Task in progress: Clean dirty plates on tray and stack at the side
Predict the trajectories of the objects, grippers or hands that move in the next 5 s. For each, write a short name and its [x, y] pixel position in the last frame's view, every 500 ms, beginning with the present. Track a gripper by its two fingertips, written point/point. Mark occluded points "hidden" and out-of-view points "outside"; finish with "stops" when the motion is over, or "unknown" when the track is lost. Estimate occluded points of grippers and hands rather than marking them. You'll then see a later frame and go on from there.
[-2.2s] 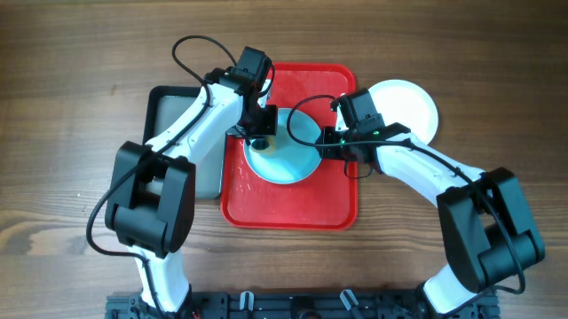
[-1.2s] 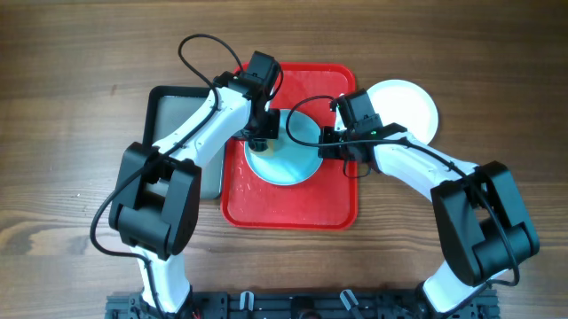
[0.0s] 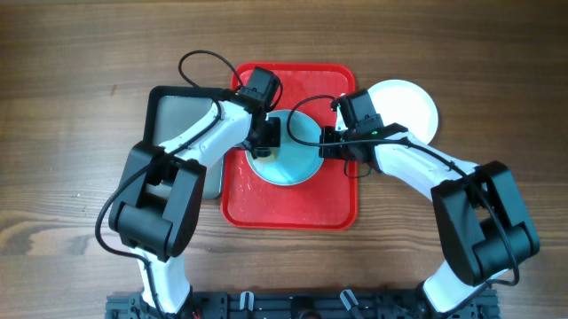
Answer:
green and yellow sponge: [265, 152] [278, 152] [277, 141] [272, 126] [259, 120] [231, 126] [203, 133] [193, 135] [195, 135] stops
robot's left gripper: [267, 144]/[268, 144] [283, 146]/[283, 146] [300, 154]/[300, 154] [284, 134]/[284, 134] [259, 122]/[259, 122] [211, 126]/[211, 126] [190, 127]/[190, 127] [192, 127]/[192, 127] [198, 129]/[198, 129] [191, 126]/[202, 124] [141, 91]/[185, 82]

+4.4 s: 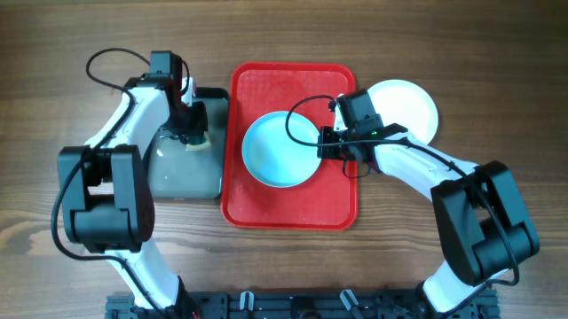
light blue plate: [281, 149] [281, 149] [281, 149] [281, 148] [281, 146] [281, 146] [254, 141] [220, 134] [195, 134] [174, 137] [170, 136]
robot's left gripper: [193, 131]/[203, 130] [147, 93]/[186, 85] [97, 94]/[140, 77] stops
robot's right gripper: [319, 145]/[319, 145] [319, 144]/[319, 144] [316, 144]/[323, 145] [318, 144]/[321, 145] [312, 142]/[325, 144] [319, 145]/[319, 145] [321, 130]/[321, 130] [260, 119]/[260, 119] [243, 113]/[244, 113] [209, 113]/[209, 112] [193, 111]/[193, 110]

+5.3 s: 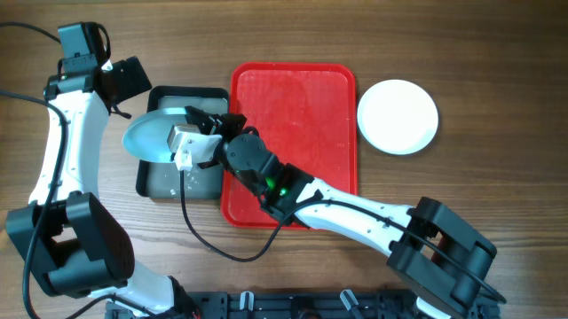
light blue plate: [168, 135] [168, 135] [162, 138] [166, 134] [208, 133] [251, 132] [279, 132] [289, 134] [289, 139] [288, 141] [321, 110]
robot's right gripper: [188, 109]/[188, 108] [188, 109]/[188, 109] [188, 110]/[188, 110] [210, 111]/[211, 111] [235, 113]/[235, 113] [291, 117]/[291, 117] [327, 122]/[328, 122] [327, 122]/[328, 122] [327, 129]/[328, 129] [326, 129]/[326, 129] [340, 113]/[341, 113]

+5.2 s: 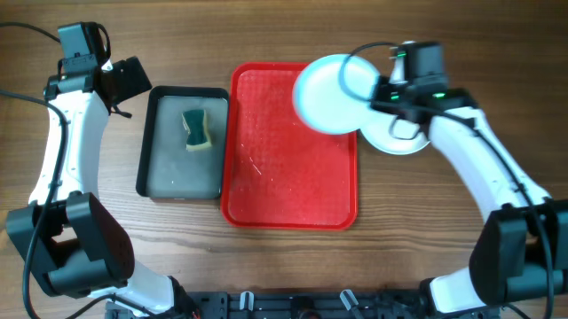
light blue plate: [337, 94] [414, 101] [406, 107] [397, 115] [397, 119] stops
robot's right gripper: [383, 93]/[383, 93] [451, 116]/[451, 116] [439, 125]/[439, 126] [423, 133]/[430, 137] [409, 122]/[435, 134] [353, 134]/[390, 131] [350, 118]/[388, 112] [351, 110]/[389, 104] [372, 76]/[420, 67] [416, 69]/[482, 55] [425, 151]/[489, 137]

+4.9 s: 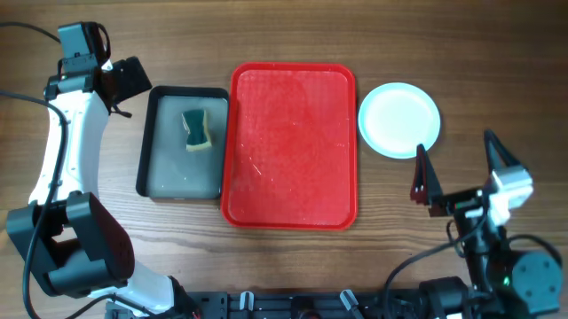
robot's left gripper: [96, 94]/[139, 77] [96, 94]/[139, 77] [96, 94]/[139, 77] [96, 94]/[139, 77] [96, 94]/[139, 77] [96, 94]/[139, 77] [96, 95]/[139, 77] [76, 79]/[122, 59] [13, 127]/[80, 98] [65, 220]/[134, 208] [92, 260]/[155, 259]
robot's right gripper: [421, 143]/[485, 130] [424, 163]/[489, 149] [402, 163]/[458, 148] [396, 167]/[443, 158] stops

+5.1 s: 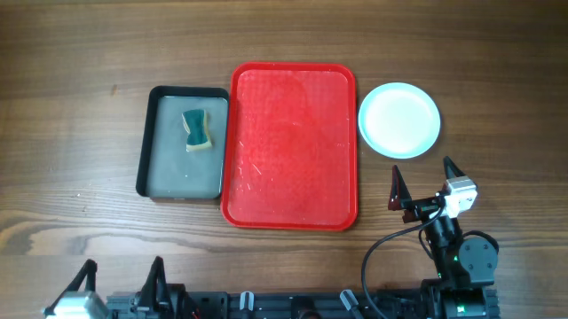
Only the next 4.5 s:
robot's left gripper: [97, 255]/[159, 253] [84, 189]/[151, 195] [131, 152]/[189, 166] [140, 152]/[193, 162] [152, 158]/[199, 163] [160, 167]/[205, 170] stops

